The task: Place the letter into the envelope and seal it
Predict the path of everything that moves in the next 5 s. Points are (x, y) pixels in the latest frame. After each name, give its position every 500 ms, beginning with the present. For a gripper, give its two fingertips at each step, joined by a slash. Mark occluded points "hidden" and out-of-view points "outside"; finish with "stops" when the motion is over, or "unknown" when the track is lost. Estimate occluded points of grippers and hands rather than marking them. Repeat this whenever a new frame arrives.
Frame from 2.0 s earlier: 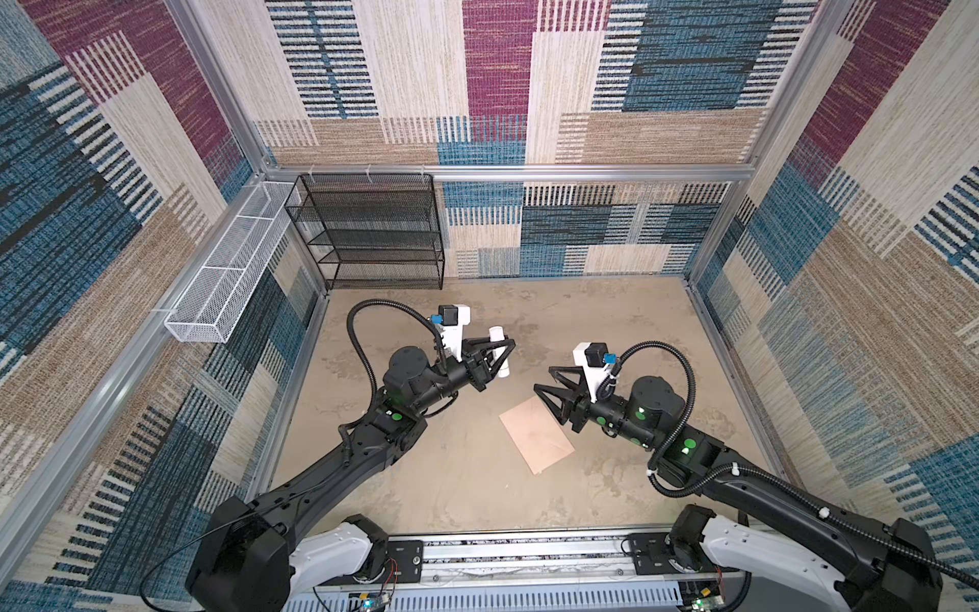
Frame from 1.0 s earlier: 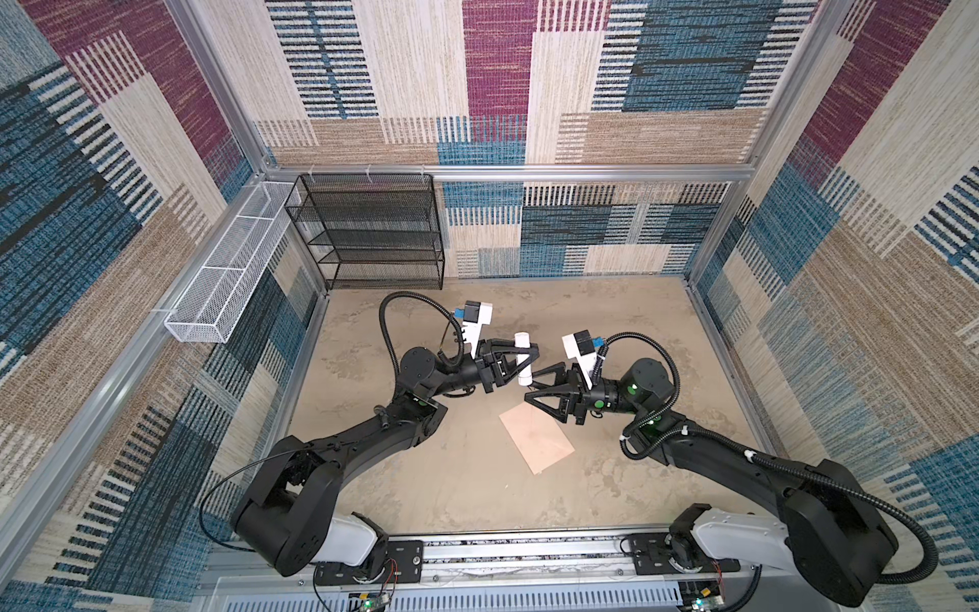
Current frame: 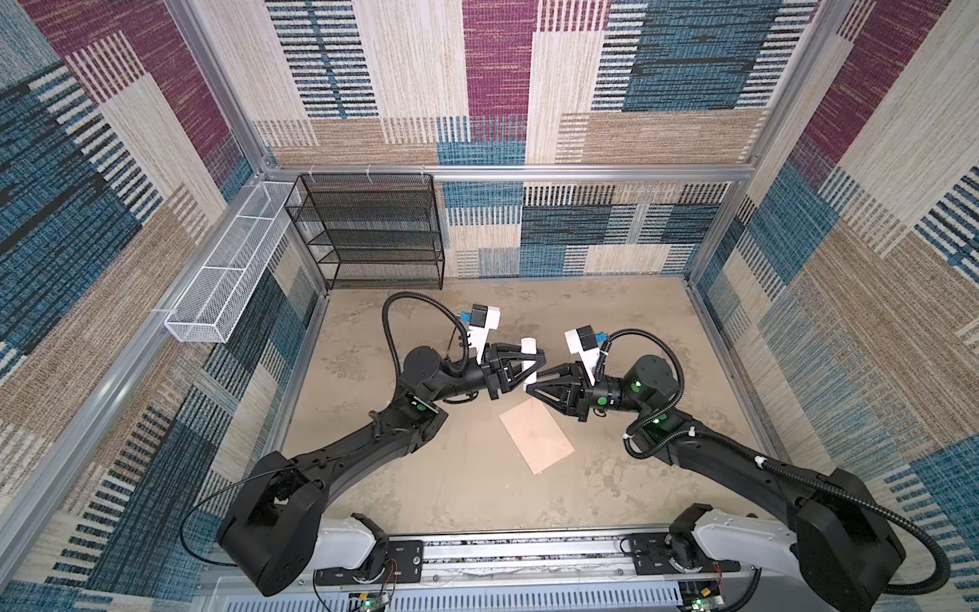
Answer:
white glue stick: (529, 363) (532, 358) (528, 349) (522, 343) (517, 346) (525, 353) (529, 357) (532, 358) (530, 357) (529, 352) (528, 344)
robot's left gripper: (541, 353)/(543, 359) (544, 349)/(548, 354) (539, 338)/(546, 342) (533, 333)/(541, 336) (525, 334)/(533, 337) (538, 342)/(541, 347) (543, 346)/(545, 351) (545, 347)/(547, 353) (540, 345)/(545, 351) (539, 343)/(545, 347) (539, 335)/(546, 338)
robot's right gripper: (528, 386)/(527, 379) (532, 382)/(533, 375) (523, 371)/(530, 365) (516, 365)/(525, 360) (524, 378)/(544, 363) (527, 396)/(530, 379) (531, 394)/(528, 377) (529, 385)/(527, 377) (529, 382)/(530, 375) (527, 379)/(531, 373) (525, 370)/(532, 365)

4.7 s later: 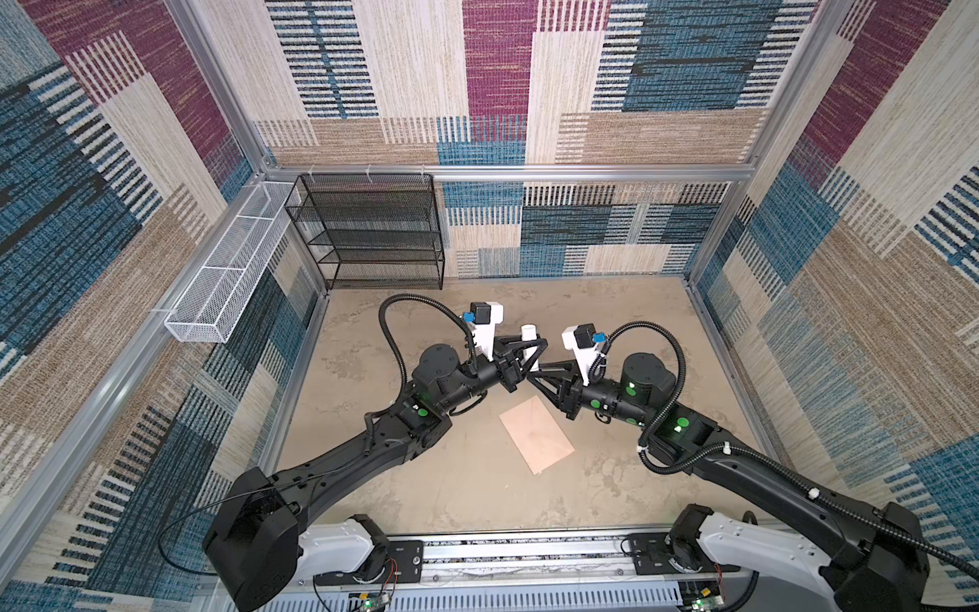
white glue stick: (529, 349) (527, 341) (523, 342) (514, 357) (502, 402) (493, 410) (500, 407) (508, 404) stops
robot's left gripper: (539, 339)/(545, 343) (538, 332)/(546, 335) (534, 332)/(542, 335) (520, 341)/(528, 345) (512, 393)/(518, 402) (505, 399)/(511, 407) (513, 396)/(519, 405) (522, 393)/(528, 402) stops
robot's right gripper: (527, 375)/(532, 369) (524, 367)/(531, 362) (519, 369)/(531, 362) (549, 366)/(568, 356) (577, 343)/(604, 341) (573, 352)/(600, 354) (575, 349)/(598, 353) (580, 357)/(601, 362) (579, 366)/(598, 371) (580, 370)/(597, 374) (583, 373)/(597, 376)

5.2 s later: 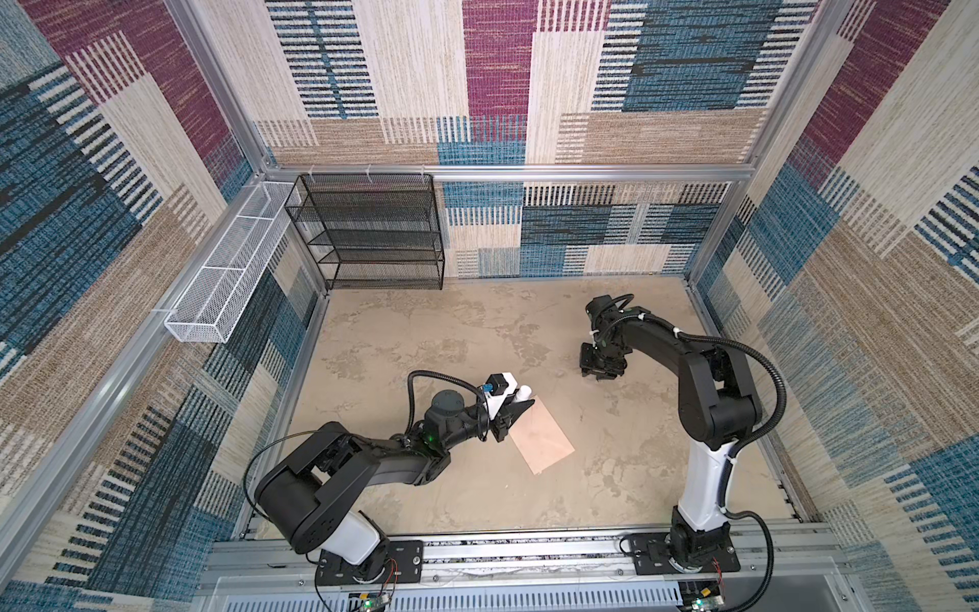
clear glue cap: (590, 376) (590, 376) (590, 368) (577, 355) (554, 364) (535, 382) (531, 385) (527, 388) stops
robot's right gripper: (584, 374)/(597, 377) (587, 375)/(597, 377) (588, 371)/(596, 373) (576, 347)/(584, 350) (549, 360)/(554, 361) (532, 378)/(536, 378) (527, 381)/(533, 382) stops

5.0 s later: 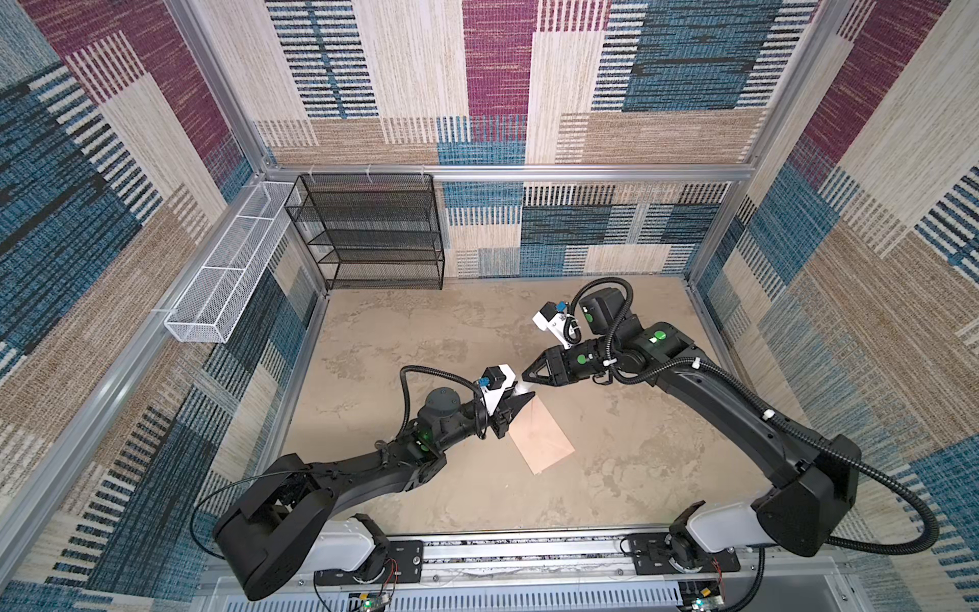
robot's left gripper: (526, 383)/(533, 392) (525, 385)/(532, 394) (521, 388)/(528, 396) (512, 391)/(519, 399) (510, 396)/(517, 404) (510, 393)/(517, 401) (508, 385)/(516, 393) stops
robot's right gripper: (523, 378)/(530, 377) (517, 383)/(525, 381) (512, 387)/(520, 385) (505, 391)/(513, 388) (503, 396)/(510, 393) (502, 391)/(510, 389) (498, 384)/(508, 381) (497, 361)/(514, 356) (500, 360)/(515, 356) (508, 370)/(521, 365) (506, 376)/(517, 372)

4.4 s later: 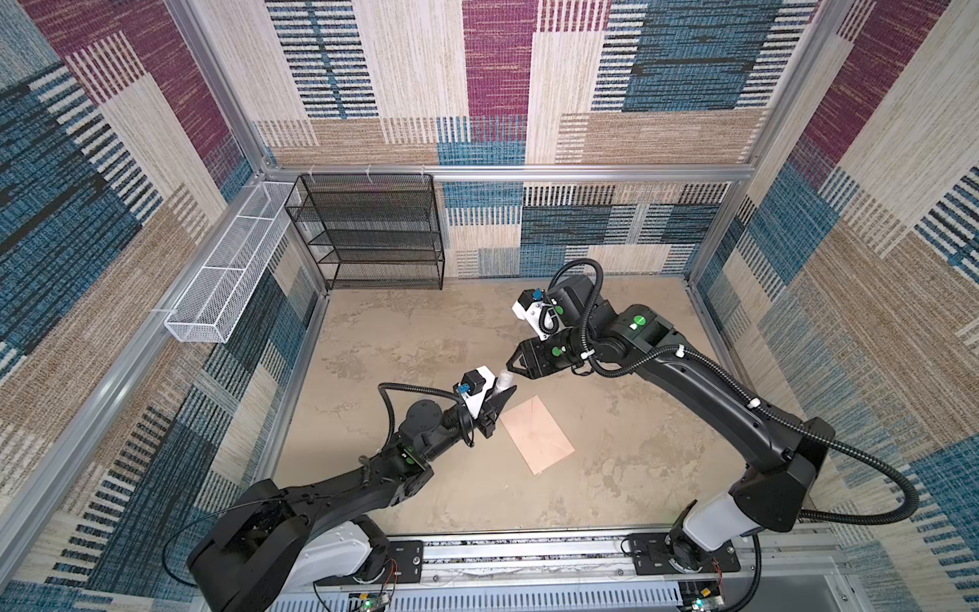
white glue stick: (494, 393) (495, 393) (496, 393) (496, 392) (498, 391) (485, 398) (464, 412) (452, 429) (450, 442) stops
clear glue cap: (505, 378) (505, 379) (505, 379) (505, 378) (507, 377) (495, 385) (471, 398) (457, 414) hidden hidden hidden
robot's left gripper: (507, 378)/(515, 386) (509, 379)/(517, 387) (510, 376)/(518, 384) (511, 373)/(519, 381) (511, 373)/(519, 381) (499, 382)/(507, 390) (468, 400)/(477, 405) (453, 423)/(463, 426) (449, 435)/(459, 437) stops
robot's right gripper: (508, 367)/(521, 363) (506, 376)/(517, 372) (505, 385)/(515, 381) (504, 380)/(519, 375) (502, 366)/(519, 360) (506, 368)/(523, 361) (505, 387)/(521, 379) (505, 394)/(521, 386) stops

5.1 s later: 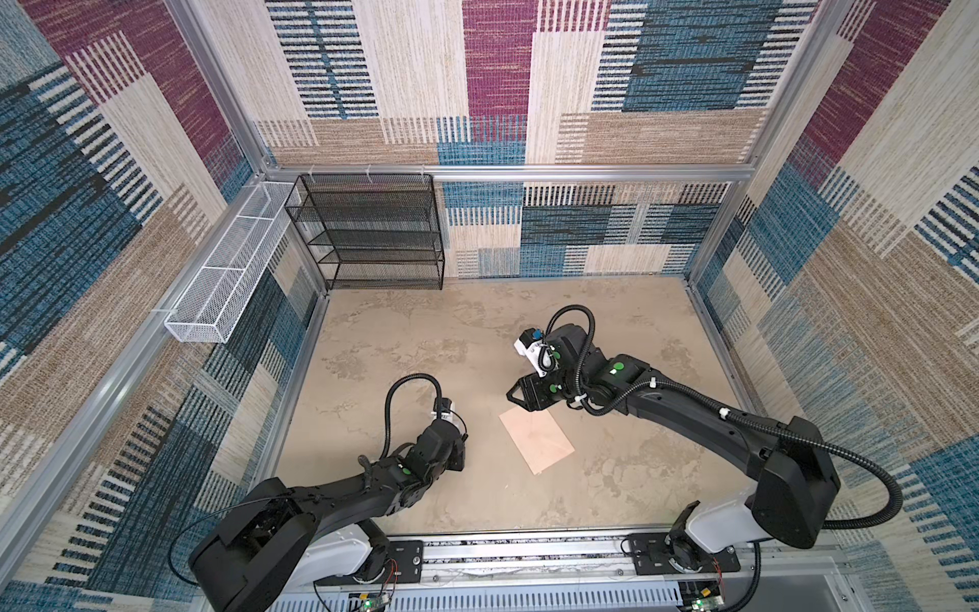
robot's left gripper: (450, 436)/(461, 437) (448, 437)/(463, 439) (443, 428)/(473, 431) (433, 395)/(474, 400) (396, 380)/(438, 376) (368, 379)/(409, 369) (348, 392)/(389, 380) (345, 382)/(383, 370) (360, 373)/(398, 366) stops
robot's right gripper: (508, 397)/(524, 390) (509, 395)/(524, 388) (508, 390)/(523, 383) (516, 379)/(532, 373) (557, 372)/(575, 368) (628, 360)/(655, 361) (649, 362)/(676, 367) (644, 351)/(675, 354) (635, 355)/(674, 358) stops

